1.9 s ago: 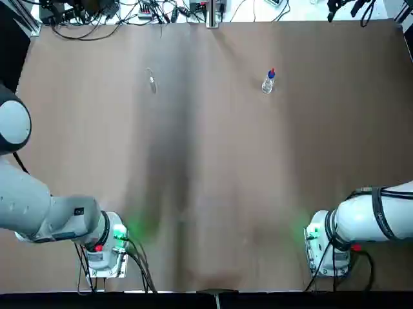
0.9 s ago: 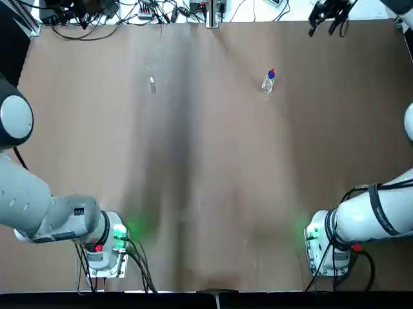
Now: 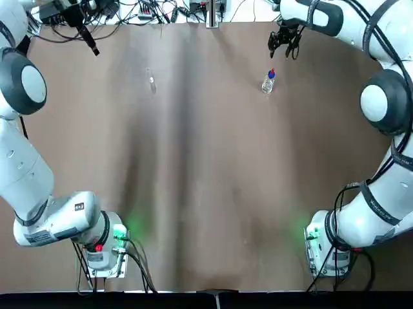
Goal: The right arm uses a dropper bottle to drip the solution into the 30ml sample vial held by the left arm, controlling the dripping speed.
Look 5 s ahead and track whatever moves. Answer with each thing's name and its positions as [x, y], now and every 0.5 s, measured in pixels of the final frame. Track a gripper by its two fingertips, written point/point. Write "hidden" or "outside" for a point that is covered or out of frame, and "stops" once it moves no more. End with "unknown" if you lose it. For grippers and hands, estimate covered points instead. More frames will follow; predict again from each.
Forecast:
left gripper: [97, 55]/[96, 44] [108, 54]/[105, 40] [118, 59]/[119, 43] [131, 69]/[133, 53] [139, 76]/[142, 59] [145, 81]/[148, 64] [147, 83]/[150, 67] [148, 84]/[151, 68] [150, 84]/[153, 71] stops
right gripper: [271, 57]/[286, 57] [270, 65]/[282, 64] [270, 71]/[279, 70] [270, 72]/[277, 72] [270, 72]/[275, 72] [271, 72]/[274, 73] [271, 72]/[274, 73] [271, 72]/[274, 72] [270, 71]/[274, 72] [271, 69]/[274, 70] [271, 64]/[275, 65]

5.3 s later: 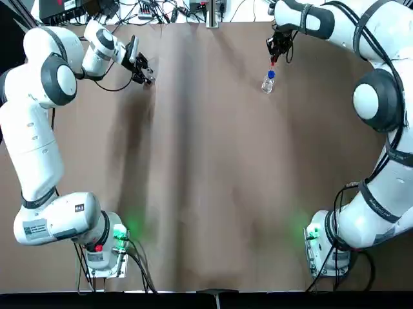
clear glass sample vial: [150, 75] [150, 75] [150, 75] [151, 73] [156, 65] [172, 63] [188, 61] [199, 62] [209, 63] [217, 64] [219, 65]
dropper with red bulb: [271, 69] [273, 65] [274, 61] [275, 57] [274, 54] [272, 52] [270, 49] [263, 48] [256, 47] [250, 45] [246, 45]
left gripper: [150, 82]/[153, 71] [151, 81]/[153, 73] [151, 80]/[153, 73] [152, 79]/[154, 72] [158, 71]/[159, 64] [173, 69]/[175, 64] [188, 68]/[190, 63] [198, 68]/[201, 65] [208, 69]/[212, 66] [215, 70]/[220, 68] [217, 72]/[222, 70]
right gripper: [272, 61]/[275, 62] [274, 57]/[277, 58] [275, 53]/[278, 54] [276, 50]/[279, 50] [275, 47]/[279, 47] [274, 44]/[277, 45] [272, 41]/[276, 42] [266, 39]/[269, 41] [260, 38]/[263, 40] [255, 37]/[257, 39] [250, 36]/[253, 38]

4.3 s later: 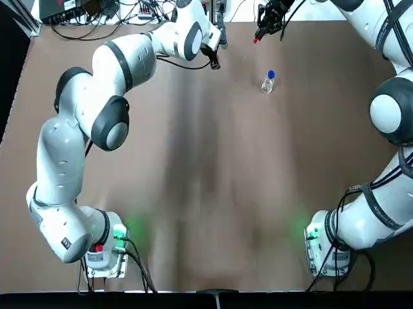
dropper with red bulb: [252, 46] [247, 45] [243, 44] [239, 44] [235, 48] [234, 48] [234, 49] [234, 50] stops
right gripper: [256, 37]/[259, 39] [252, 36]/[254, 38] [247, 36]/[250, 38] [242, 35]/[245, 37] [239, 40]/[242, 42] [238, 40]/[240, 41] [238, 41]/[241, 43] stops

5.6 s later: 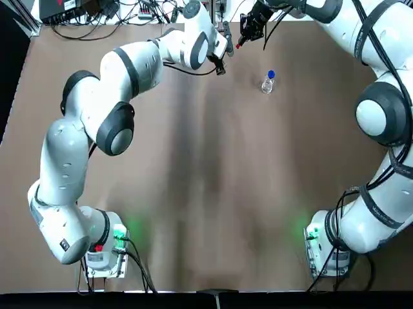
clear glass sample vial: [221, 68] [219, 65] [215, 62] [204, 54] [191, 53] [178, 52] [165, 51] [162, 54] [165, 60] [168, 64] [169, 67]
dropper with red bulb: [234, 52] [239, 45] [245, 39] [260, 45] [270, 48] [274, 53] [276, 58] [275, 61] [274, 62] stops
left gripper: [219, 74]/[225, 72] [217, 72]/[222, 70] [213, 68]/[218, 66] [203, 61]/[206, 57] [191, 59]/[194, 53] [179, 57]/[181, 51] [166, 56]/[169, 50] [164, 59]/[166, 53] [167, 66]/[169, 59] [169, 71]/[171, 62] [170, 75]/[171, 64]
right gripper: [238, 43]/[241, 45] [243, 36]/[246, 38] [250, 31]/[252, 33] [263, 36]/[266, 38] [273, 40]/[276, 41] [276, 45]/[279, 46] [278, 50]/[281, 51] [277, 54]/[281, 54] [276, 55]/[279, 55] stops

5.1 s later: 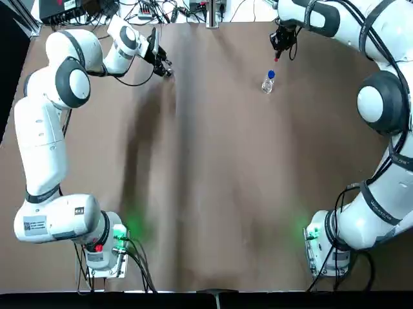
dropper with red bulb: [274, 65] [273, 68] [272, 72] [270, 77] stops
left gripper: [170, 75]/[171, 64] [165, 72]/[167, 56] [154, 59]/[155, 44] [142, 44]/[142, 32] [124, 31]/[124, 18] [101, 23]/[108, 12] [90, 22]/[101, 12] [88, 22]/[100, 12] [87, 22]/[99, 12] [82, 21]/[95, 13] [77, 21]/[91, 13]
right gripper: [276, 57]/[279, 58] [275, 59]/[278, 60] [274, 56]/[282, 56] [273, 50]/[287, 51] [292, 35]/[309, 35] [323, 19]/[344, 19] [337, 14]/[360, 14] [336, 16]/[360, 16] [336, 18]/[360, 18] stops

